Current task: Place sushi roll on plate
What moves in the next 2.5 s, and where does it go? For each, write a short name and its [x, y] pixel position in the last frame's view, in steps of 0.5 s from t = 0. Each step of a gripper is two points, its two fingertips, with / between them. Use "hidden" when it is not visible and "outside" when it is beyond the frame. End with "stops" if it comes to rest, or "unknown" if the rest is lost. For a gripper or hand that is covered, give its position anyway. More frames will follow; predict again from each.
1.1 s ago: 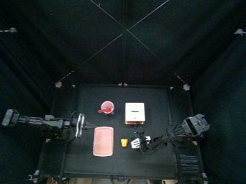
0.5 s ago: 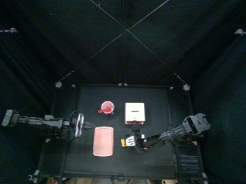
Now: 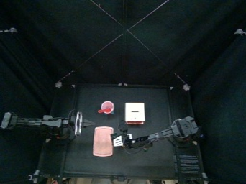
robot's right gripper: [111, 138]/[117, 137] [104, 138]/[110, 136] [105, 136]/[111, 135] [103, 139]/[110, 139] stops

